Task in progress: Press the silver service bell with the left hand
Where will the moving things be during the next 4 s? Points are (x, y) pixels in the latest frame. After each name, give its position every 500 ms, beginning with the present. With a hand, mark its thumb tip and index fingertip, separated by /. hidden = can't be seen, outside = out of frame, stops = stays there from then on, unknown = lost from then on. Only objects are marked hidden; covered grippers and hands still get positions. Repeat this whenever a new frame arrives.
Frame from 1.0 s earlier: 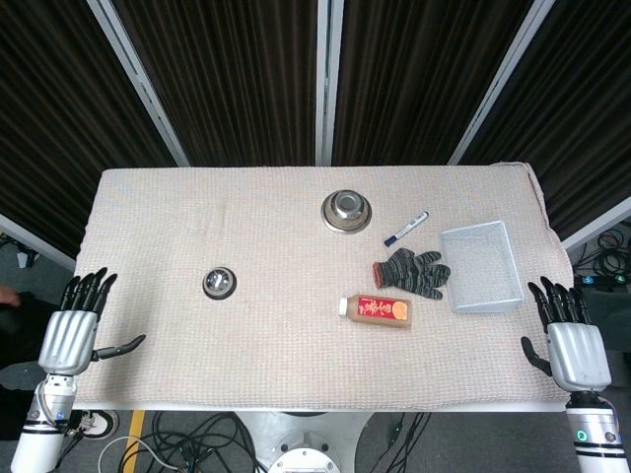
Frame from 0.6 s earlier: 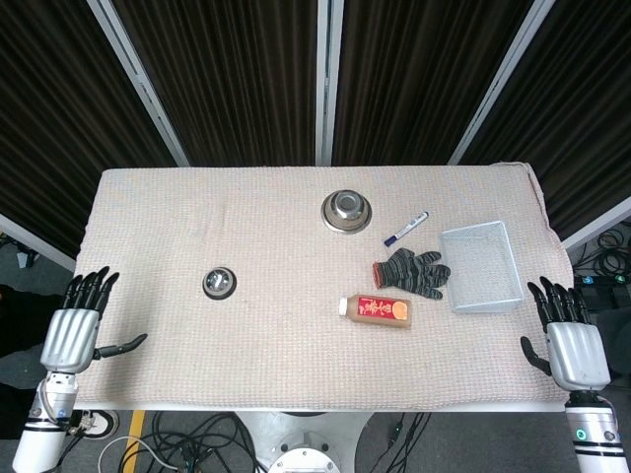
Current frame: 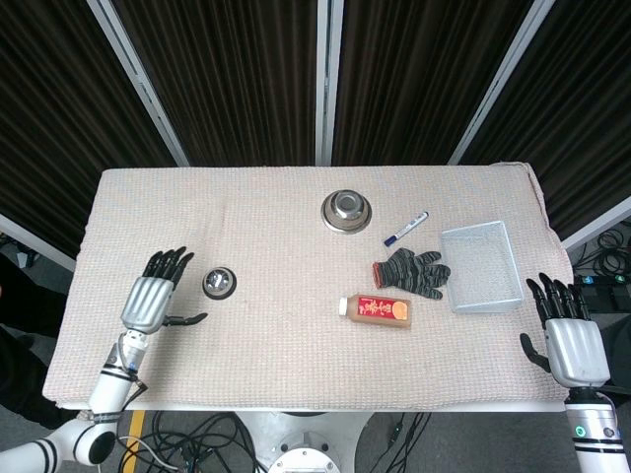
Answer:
left robot hand: (206, 315)/(193, 254) (235, 309)/(224, 265) (246, 316)/(237, 268) (243, 317)/(233, 269) (245, 316)/(234, 266) (245, 314)/(234, 264) (244, 314)/(234, 264) (223, 312)/(209, 260) (194, 306)/(175, 250)
right robot hand: (523, 335)/(528, 280) (529, 336)/(534, 281) (532, 336)/(538, 281) (534, 337)/(540, 282) (534, 337)/(541, 282) (534, 337)/(541, 282) (535, 337)/(541, 281) (531, 336)/(538, 281) (525, 337)/(531, 282)

